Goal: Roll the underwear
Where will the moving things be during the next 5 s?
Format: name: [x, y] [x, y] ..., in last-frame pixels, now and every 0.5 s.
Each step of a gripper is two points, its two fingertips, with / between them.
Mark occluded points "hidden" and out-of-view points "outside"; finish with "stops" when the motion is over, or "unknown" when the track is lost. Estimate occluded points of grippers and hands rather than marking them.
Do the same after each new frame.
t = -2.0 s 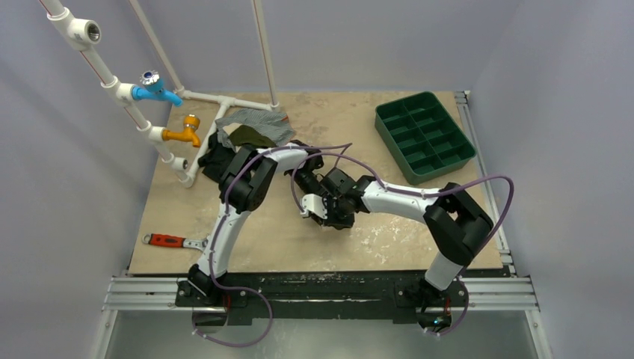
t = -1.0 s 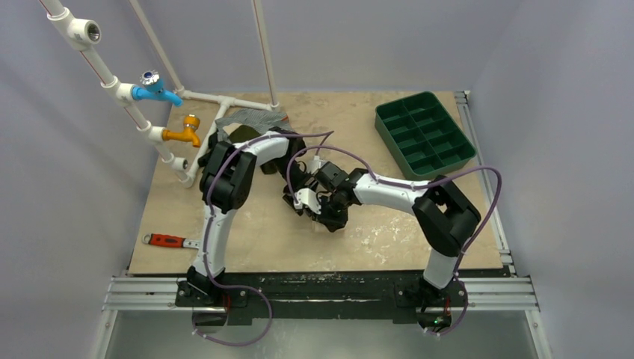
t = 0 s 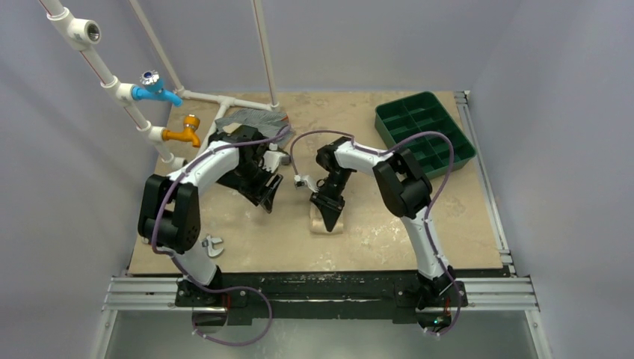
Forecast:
beige rolled underwear: [327, 225] [329, 227] [330, 227] [330, 227] [331, 226] [334, 225] [341, 223] [345, 222] [346, 220] [346, 218] hidden
robot's left gripper: [260, 206]/[271, 212] [293, 207]/[300, 220] [320, 217]/[325, 233] [320, 223]/[324, 239] [323, 228]/[324, 232] [326, 229]/[326, 231] [333, 226]/[333, 229] [336, 225]/[336, 227] stops
robot's right gripper: [330, 231]/[330, 230] [333, 234]/[333, 234] [332, 234]/[333, 233] [332, 233]/[332, 233] [332, 232]/[333, 232] [336, 232]/[337, 231] [343, 225]/[346, 224] [353, 210]/[354, 208] [365, 196]/[368, 191] [374, 183]/[379, 176] [358, 208]/[362, 198]

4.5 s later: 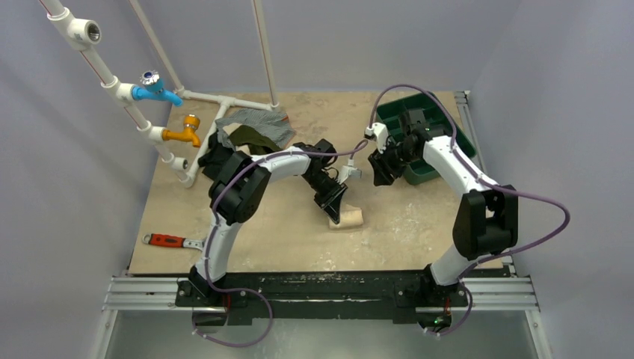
beige rolled underwear: [346, 218] hidden hidden hidden hidden [333, 221] [332, 220] [332, 220] [332, 221] [332, 226] [334, 227]
robot's left gripper: [336, 221]/[337, 222] [334, 223]/[335, 223] [331, 226]/[333, 226] [330, 227]/[332, 226] [329, 226]/[331, 225] [320, 219]/[326, 218] [306, 211]/[313, 211] [283, 209]/[291, 214] [272, 210]/[280, 216] [294, 205]/[299, 218] [320, 213]/[323, 235]
robot's right gripper: [374, 184]/[379, 176] [357, 209]/[360, 199] [345, 227]/[346, 214] [341, 229]/[341, 218] [340, 230]/[340, 220] [337, 231]/[336, 223] [336, 231]/[336, 224] [336, 225]/[336, 220] [334, 224]/[335, 221] [335, 229]/[336, 228] [336, 231]/[337, 230]

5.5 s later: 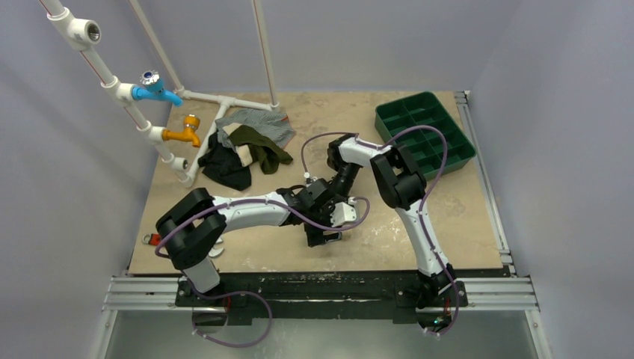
beige rolled underwear: [334, 227] hidden hidden hidden hidden [330, 200] [327, 197] [324, 195] [319, 188] [309, 168] [312, 139]
green divided tray: [425, 136] [425, 136] [425, 136] [425, 136] [425, 136] [425, 136] [425, 136] [424, 137] [417, 153] [397, 176] [389, 180]
robot's left gripper: [321, 220]/[324, 242] [327, 223]/[329, 236] [330, 225]/[330, 229] [329, 216]/[330, 220] [326, 215]/[326, 219] [320, 204]/[322, 209] [313, 194]/[314, 198] [310, 195]/[311, 199] [305, 191]/[307, 196] [290, 175]/[292, 179] [296, 152]/[299, 156]
robot's right gripper: [337, 231]/[339, 230] [342, 232]/[343, 231] [345, 232]/[346, 230] [344, 218]/[347, 211] [358, 199]/[361, 190] [375, 176]/[381, 168] [393, 156]/[402, 150] [399, 164]/[408, 159] [390, 186]/[399, 181] [356, 210]/[360, 202] [356, 194]/[360, 185]

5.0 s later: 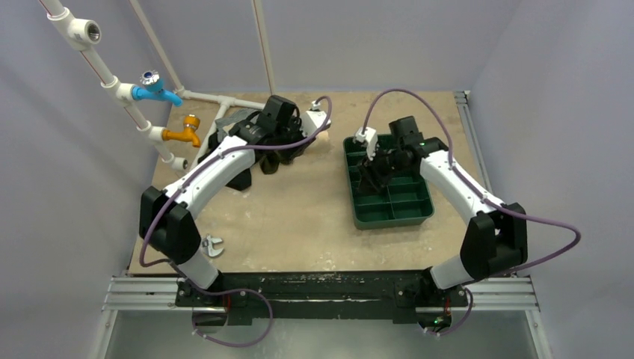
beige rolled underwear: [312, 137] [343, 126] hidden hidden hidden [362, 152] [361, 153] [357, 156] [355, 158] stops
robot's left gripper: [298, 149]/[301, 153] [339, 129]/[341, 133] [351, 137]/[353, 141] [355, 141]/[356, 146] [350, 144]/[351, 148] [348, 148]/[350, 152] [348, 150]/[349, 154] [346, 149]/[349, 158] [344, 150]/[348, 161] [343, 151]/[346, 162] [342, 154]/[345, 166]
robot's right gripper: [359, 189]/[364, 180] [390, 167]/[399, 160] [401, 175]/[410, 170] [401, 177]/[410, 172] [401, 178]/[410, 172] [400, 178]/[409, 173] [400, 179]/[409, 174] [400, 179]/[408, 174] stops

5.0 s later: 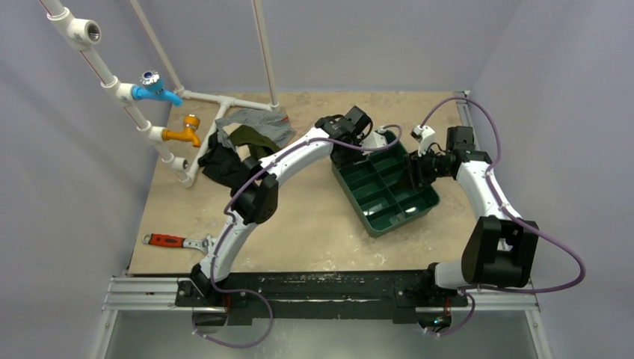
robot's left gripper: [342, 154]/[345, 166] [342, 158]/[345, 169] [340, 160]/[343, 172] [339, 160]/[342, 172] [341, 153]/[347, 164] [313, 134]/[324, 145] [281, 140]/[301, 157] [243, 147]/[270, 166] [218, 173]/[247, 193] [215, 186]/[243, 204] [220, 185]/[247, 203]
robot's right gripper: [398, 183]/[406, 178] [397, 184]/[405, 179] [396, 184]/[404, 179] [396, 185]/[404, 180] [396, 185]/[404, 180] [401, 175]/[410, 169] [399, 169]/[419, 158] [402, 166]/[425, 154] [410, 170]/[437, 159] [410, 168]/[435, 158] [407, 172]/[425, 165]

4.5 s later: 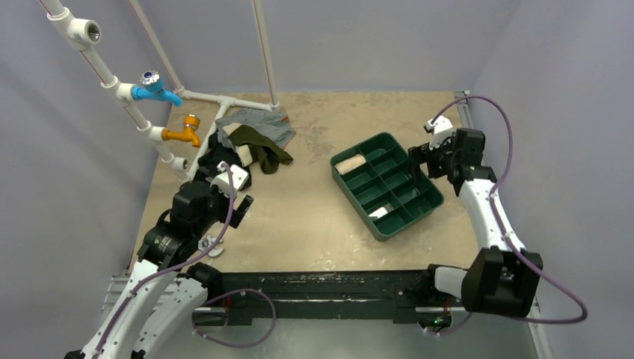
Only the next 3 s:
robot's right gripper: [409, 168]/[435, 159] [407, 172]/[425, 165] [410, 172]/[413, 171] [408, 179]/[409, 179] [399, 182]/[419, 179] [409, 176]/[436, 165] [409, 178]/[437, 166]

